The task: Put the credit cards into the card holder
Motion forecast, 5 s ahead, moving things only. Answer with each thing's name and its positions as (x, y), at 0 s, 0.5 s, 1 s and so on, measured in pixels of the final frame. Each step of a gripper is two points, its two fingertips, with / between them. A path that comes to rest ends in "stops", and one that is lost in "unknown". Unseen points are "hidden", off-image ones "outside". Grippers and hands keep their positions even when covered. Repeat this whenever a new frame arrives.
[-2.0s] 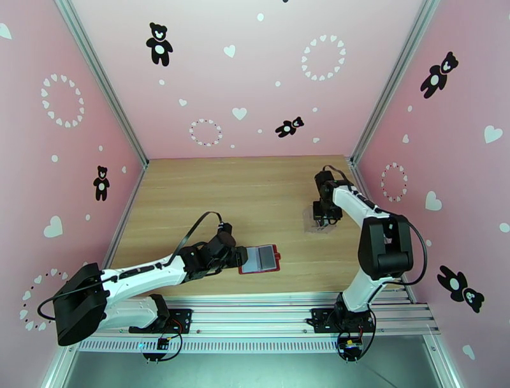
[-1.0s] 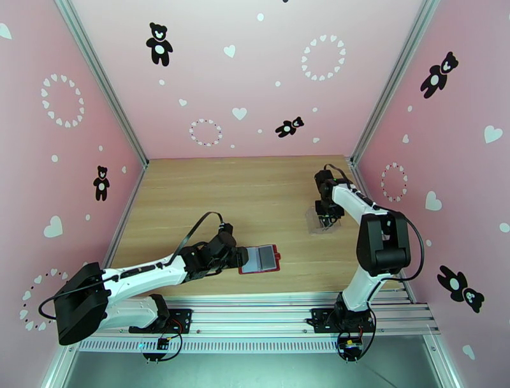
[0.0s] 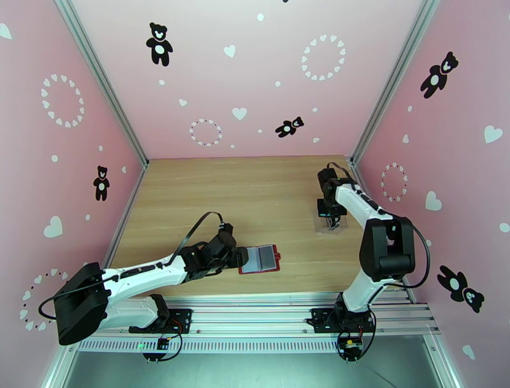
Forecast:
black credit card: (329, 218) (304, 233) (277, 249) (267, 255) (265, 256) (265, 257) (264, 258) (264, 259) (263, 259) (259, 259) (254, 259)
right gripper: (327, 218)/(330, 218) (304, 231)/(307, 232) (281, 245)/(282, 248) (271, 251)/(272, 254) (269, 252)/(270, 255) (269, 253)/(269, 257) (268, 254)/(268, 258) (266, 255)/(267, 258) (265, 254)/(266, 258) (262, 254)/(264, 258) (258, 254)/(259, 258)

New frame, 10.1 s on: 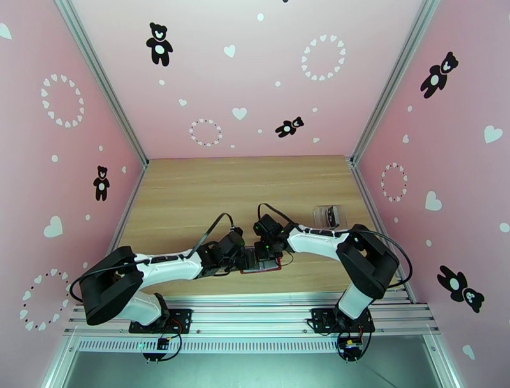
red card holder: (261, 259) (261, 259) (261, 259) (261, 259) (261, 259) (261, 258) (263, 257) (268, 256) (274, 255) stops
black credit card: (250, 259) (250, 259) (250, 259) (250, 259) (250, 259) (251, 258) (254, 257) (263, 256) (278, 254) stops
left gripper: (253, 255)/(253, 264) (252, 255)/(252, 265) (251, 255)/(251, 265) (252, 255)/(252, 265) (253, 255)/(253, 265) (254, 255)/(254, 265) (257, 253)/(257, 263) (267, 250)/(267, 259) (286, 246)/(285, 256) (284, 251)/(284, 260) (261, 252)/(261, 259)
right gripper: (257, 257)/(259, 260) (257, 257)/(259, 260) (257, 257)/(259, 260) (257, 257)/(259, 260) (257, 257)/(259, 260) (258, 257)/(259, 260) (260, 255)/(262, 259) (271, 252)/(273, 256) (292, 248)/(293, 253) (306, 238)/(309, 243) (323, 218)/(329, 220)

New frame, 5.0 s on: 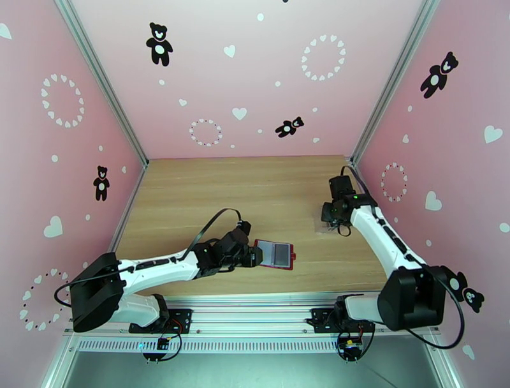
red card holder: (274, 255) (274, 255) (274, 255) (274, 255) (274, 255) (274, 255) (274, 255) (274, 255) (271, 255) (264, 254) (257, 252)
clear plastic card stand: (330, 219) (330, 219) (330, 220) (332, 220) (335, 220) (339, 222) hidden (340, 220) stops
black credit card: (281, 255) (281, 255) (281, 255) (281, 255) (281, 255) (281, 255) (281, 255) (281, 255) (279, 257) (272, 255) (265, 253)
black credit card: (331, 216) (331, 217) (331, 217) (334, 218) (337, 217) (335, 219) (304, 226) (279, 250) (277, 253) (269, 251) (262, 249)
left gripper: (261, 252)/(261, 259) (259, 253)/(259, 259) (257, 253)/(257, 259) (257, 254)/(257, 260) (257, 255)/(257, 261) (257, 255)/(257, 261) (255, 254)/(255, 260) (253, 253)/(253, 260) (253, 255)/(253, 262) (249, 255)/(249, 261) (244, 254)/(244, 260)
right gripper: (323, 218)/(329, 220) (325, 218)/(332, 220) (328, 218)/(335, 219) (330, 217)/(336, 218) (335, 215)/(338, 216) (334, 216)/(337, 217) (305, 224)/(306, 227) (281, 246)/(282, 249) (279, 249)/(280, 252) (271, 247)/(272, 250) (264, 245)/(265, 248)

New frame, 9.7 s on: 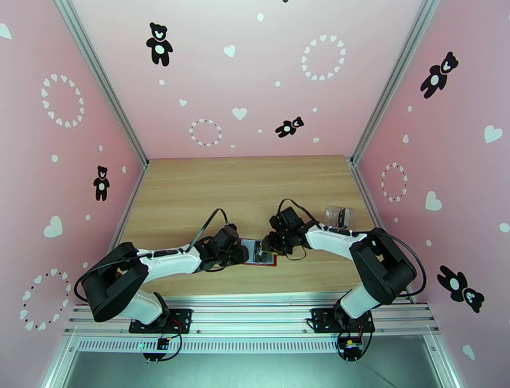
black credit card: (264, 252) (262, 252) (261, 251) (261, 251) (260, 251) (256, 251) (253, 251) stops
right gripper: (263, 247)/(265, 251) (260, 246)/(261, 250) (259, 246)/(261, 250) (258, 247)/(260, 251) (256, 247)/(257, 251) (253, 248)/(254, 252) stops

